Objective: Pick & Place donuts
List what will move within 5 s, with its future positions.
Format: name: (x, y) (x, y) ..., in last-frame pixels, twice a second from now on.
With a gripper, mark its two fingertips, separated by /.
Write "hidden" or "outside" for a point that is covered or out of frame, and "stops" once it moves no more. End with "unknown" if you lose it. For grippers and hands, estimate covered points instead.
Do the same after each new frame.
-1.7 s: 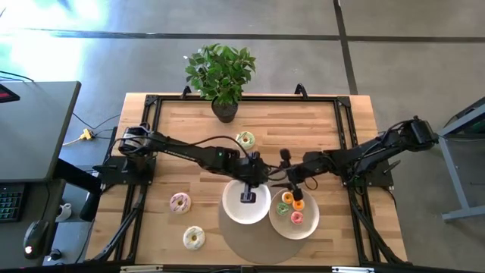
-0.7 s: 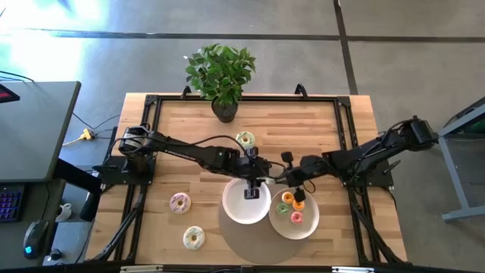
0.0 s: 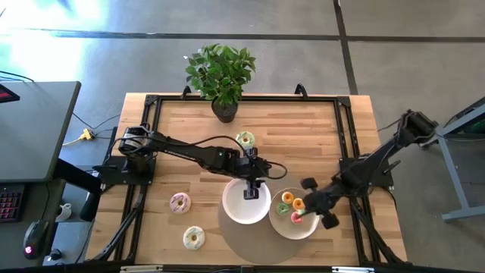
small green donut: (301, 212) (297, 216) (294, 220) (292, 222) (290, 224) stops
large pale green donut: (245, 140) (245, 140) (245, 140) (245, 140) (245, 140) (245, 140) (245, 140) (245, 140) (246, 138) (247, 160) (248, 183)
robot's left gripper: (265, 172)/(265, 181) (264, 170)/(264, 179) (264, 170)/(264, 179) (253, 173)/(254, 182) (229, 166)/(231, 174) (206, 147)/(210, 156) (207, 150)/(211, 159) stops
robot's right gripper: (305, 213)/(304, 212) (304, 224)/(302, 220) (299, 222)/(294, 214) (292, 214)/(287, 205) (270, 187)/(268, 177) (246, 167)/(245, 158) (240, 150)/(241, 141) (244, 149)/(246, 142) (245, 144)/(245, 143) (241, 166)/(241, 166) (252, 197)/(252, 196)

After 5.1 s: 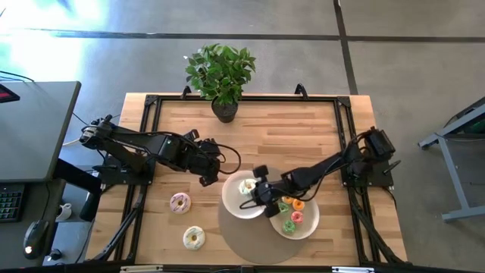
white bowl: (246, 194) (246, 189) (246, 184) stops
robot's left gripper: (210, 151)/(214, 160) (210, 151)/(214, 160) (210, 151)/(214, 160) (210, 151)/(214, 160) (200, 172)/(203, 182) (180, 195)/(186, 201) (181, 198)/(187, 204) (192, 207)/(192, 208) stops
robot's right gripper: (252, 194)/(251, 192) (251, 181)/(251, 181) (254, 186)/(253, 185) (256, 199)/(254, 191) (260, 200)/(258, 191) (258, 198)/(256, 189) stops

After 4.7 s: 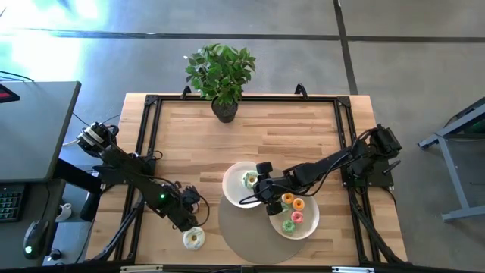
large white iced donut: (194, 237) (194, 237) (194, 237) (194, 237) (194, 237) (194, 237) (194, 237) (194, 237) (194, 237) (194, 236) (198, 224)
robot's left gripper: (193, 208)/(193, 208) (192, 204)/(194, 210) (197, 204)/(197, 205) (229, 183)/(229, 183) (238, 182)/(238, 182) (240, 179)/(241, 184) (237, 177)/(238, 183) (217, 184)/(218, 191) (189, 197)/(191, 205) (194, 229)/(195, 236) (194, 225)/(195, 229)
robot's right gripper: (256, 195)/(254, 186) (256, 195)/(254, 186) (256, 195)/(254, 186) (266, 194)/(264, 185) (274, 195)/(272, 187) (274, 195)/(272, 186) (271, 196)/(269, 187) (257, 201)/(255, 192) (252, 199)/(249, 189) (250, 198)/(248, 189) (250, 195)/(247, 186)

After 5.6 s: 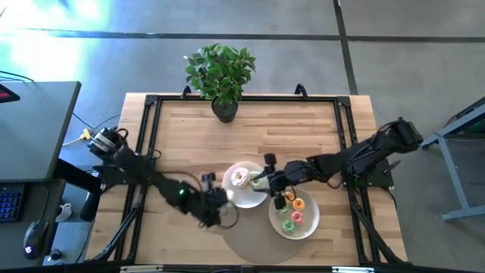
large white iced donut: (225, 197) (244, 186) (246, 188) (248, 189) stops
robot's left gripper: (226, 198)/(226, 198) (245, 178)/(245, 179) (244, 179)/(245, 183) (247, 179)/(249, 190) (245, 178)/(247, 188) (239, 162)/(242, 173) (199, 129)/(205, 140) (173, 121)/(181, 129) (176, 138)/(180, 145) (180, 142)/(182, 150) (188, 152)/(188, 161)
robot's right gripper: (253, 191)/(251, 182) (271, 180)/(270, 171) (271, 181)/(270, 172) (270, 182)/(269, 173) (270, 182)/(269, 173) (278, 182)/(277, 172) (316, 162)/(314, 151) (323, 164)/(320, 154) (317, 169)/(314, 159) (327, 170)/(323, 161) (320, 175)/(316, 166)

